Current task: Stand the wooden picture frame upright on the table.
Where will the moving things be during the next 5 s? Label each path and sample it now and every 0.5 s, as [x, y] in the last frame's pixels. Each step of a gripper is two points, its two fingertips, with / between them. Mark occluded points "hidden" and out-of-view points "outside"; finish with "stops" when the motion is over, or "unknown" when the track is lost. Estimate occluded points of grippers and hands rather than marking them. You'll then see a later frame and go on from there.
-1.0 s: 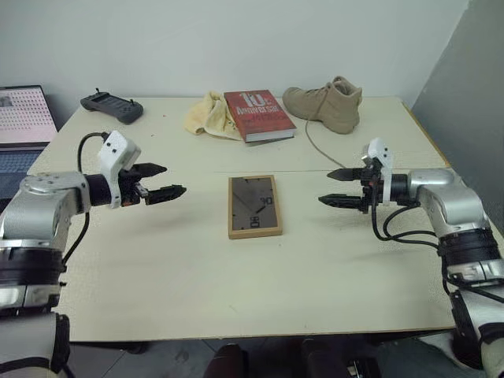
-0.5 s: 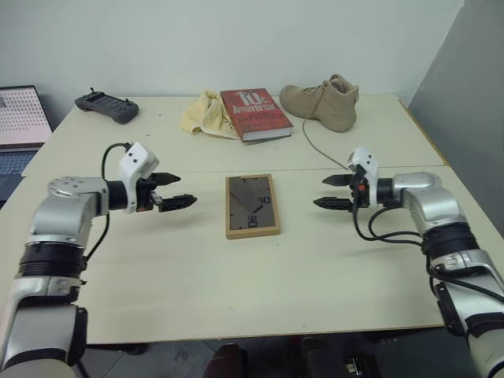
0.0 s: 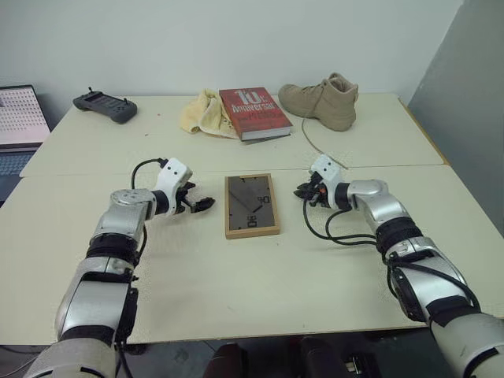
wooden picture frame: [252, 206] [259, 208] [262, 228] [267, 237] [269, 243] [263, 252] [261, 254] [258, 255] [251, 259] [252, 247] [252, 218]
left gripper: [195, 185]/[215, 201] [215, 184]/[232, 201] [226, 229]/[233, 236] [233, 248]/[236, 252] [236, 228]/[239, 231] [221, 243]/[223, 246] [217, 260]/[221, 265] [234, 270]/[234, 273] [255, 273]/[247, 278] [249, 262]/[244, 266] [242, 233]/[238, 236]
right gripper: [297, 187]/[294, 192] [283, 195]/[282, 198] [288, 217]/[286, 220] [292, 229]/[290, 232] [298, 222]/[298, 225] [294, 227]/[293, 230] [305, 237]/[303, 240] [289, 238]/[288, 242] [277, 238]/[276, 241] [290, 218]/[289, 221] [294, 182]/[290, 190]

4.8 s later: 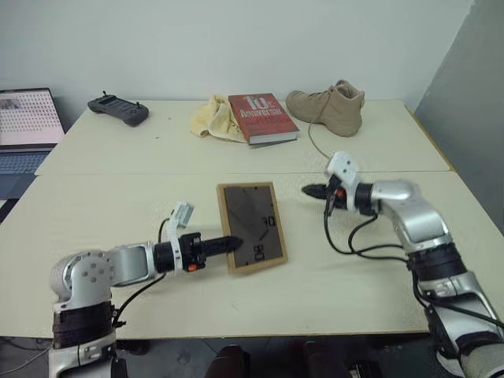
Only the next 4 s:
wooden picture frame: [252, 227] [252, 204] [251, 181] [251, 192] [254, 203] [259, 209] [263, 212] [244, 174] [240, 182]
left gripper: [243, 241]/[239, 245] [241, 220]/[237, 224] [240, 199]/[236, 203] [236, 206]/[231, 209] [236, 214]/[232, 218] [242, 220]/[237, 224] [240, 213]/[236, 218] [211, 203]/[234, 220] [195, 213]/[226, 233]
right gripper: [302, 188]/[302, 191] [280, 174]/[274, 190] [258, 160]/[246, 188] [297, 149]/[287, 188] [310, 151]/[304, 186] [292, 172]/[292, 196] [278, 187]/[283, 202] [256, 193]/[260, 188] [248, 206]/[252, 199]

